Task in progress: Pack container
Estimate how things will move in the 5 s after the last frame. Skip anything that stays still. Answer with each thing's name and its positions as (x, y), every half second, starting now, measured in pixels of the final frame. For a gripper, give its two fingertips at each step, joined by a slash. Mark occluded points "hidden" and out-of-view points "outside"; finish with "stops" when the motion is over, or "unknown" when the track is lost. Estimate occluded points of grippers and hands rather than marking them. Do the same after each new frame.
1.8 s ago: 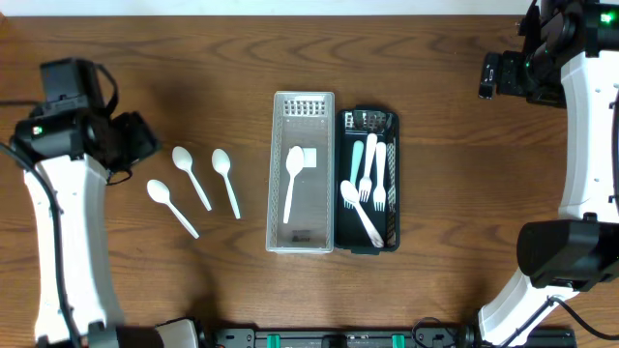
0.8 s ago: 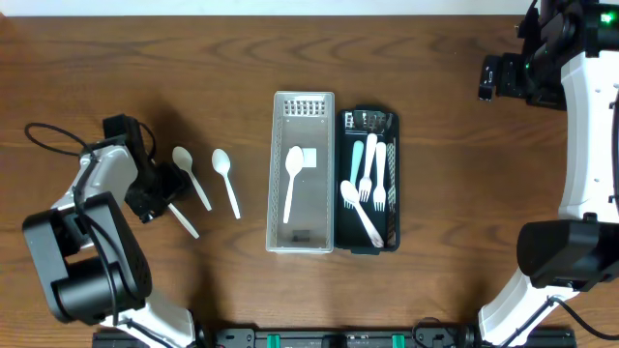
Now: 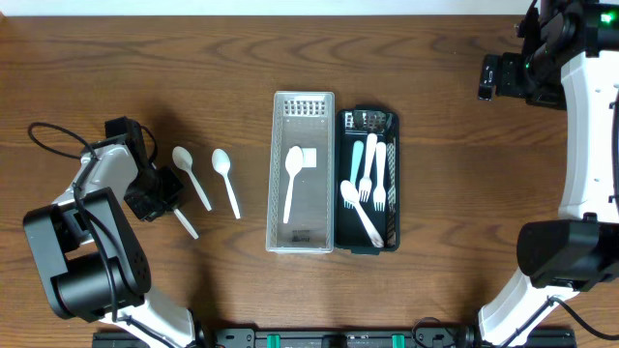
white plastic spoon: (172, 208) (172, 200) (242, 188) (298, 181) (296, 193) stops
white plastic spoon: (192, 178) (192, 178) (192, 178) (192, 178) (192, 178) (192, 178) (192, 178) (192, 178) (193, 178) (236, 165) (284, 155)
robot's left gripper: (174, 208)/(175, 207) (173, 194)/(174, 194) (268, 154)/(269, 154) (299, 176)/(300, 176) (243, 127)/(271, 129) (139, 150)/(166, 139) (173, 178)/(195, 169) (182, 180)/(202, 172) (192, 178)/(193, 177) (194, 165)/(195, 164) (300, 147)/(301, 147)

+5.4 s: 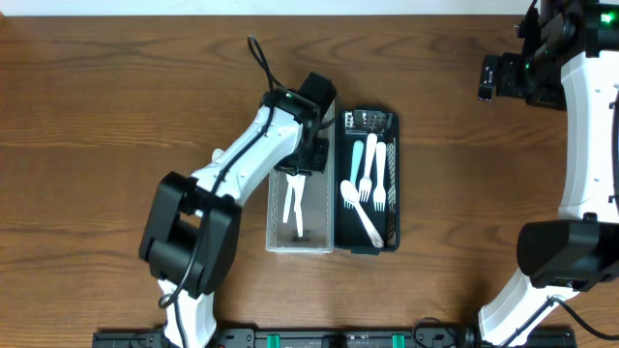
white plastic spoon: (226, 183) (226, 183) (226, 183) (226, 183) (224, 184) (233, 171) (265, 155) (300, 174) (309, 179) stops
robot's left gripper: (303, 170)/(305, 170) (262, 133)/(291, 138) (178, 156)/(210, 145) (202, 183)/(231, 174) (217, 183)/(226, 181) (221, 188)/(222, 187) (297, 141)/(298, 141) (303, 164)/(315, 166) (252, 111)/(277, 114) (141, 77)/(194, 65) (118, 110)/(176, 97)
robot's right gripper: (483, 93)/(538, 101) (483, 93)/(538, 101) (483, 93)/(538, 101) (483, 93)/(538, 101) (483, 93)/(538, 101) (483, 93)/(538, 101) (483, 92)/(538, 101) (483, 92)/(538, 100) (480, 50)/(535, 56) (443, 10)/(497, 2) (476, 52)/(528, 51)

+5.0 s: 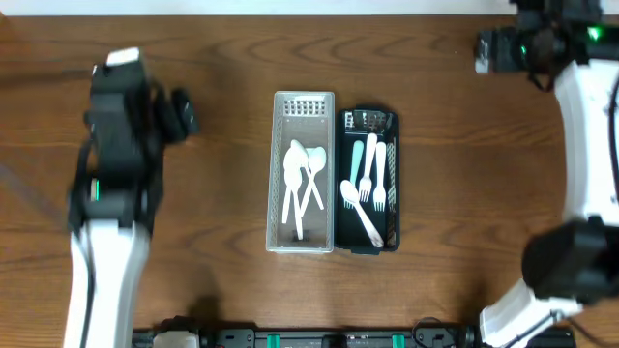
robot's left gripper: (118, 110)/(176, 97) (140, 208)/(191, 195) (140, 211)/(191, 197) (141, 212)/(192, 198) (141, 212)/(192, 198) (141, 212)/(192, 198) (141, 212)/(192, 198) (141, 212)/(192, 198) (141, 212)/(192, 198) (143, 218)/(196, 208) (181, 192)/(232, 201)
robot's right gripper: (476, 52)/(528, 51) (456, 135)/(510, 130) (452, 147)/(504, 145) (450, 166)/(500, 164) (462, 184)/(518, 183) (462, 196)/(521, 192) (452, 189)/(507, 185) (446, 195)/(499, 190) stops

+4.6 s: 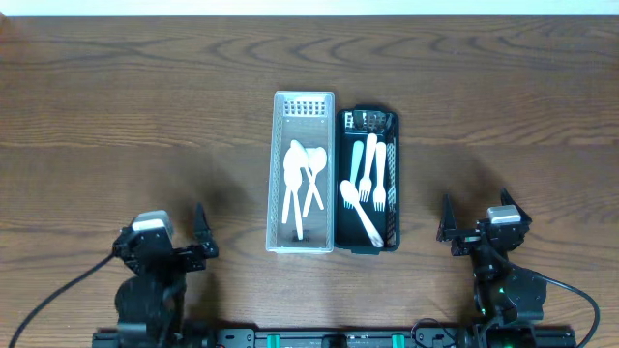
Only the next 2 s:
robot's left gripper: (146, 209)/(202, 203) (182, 192)/(233, 201) stops

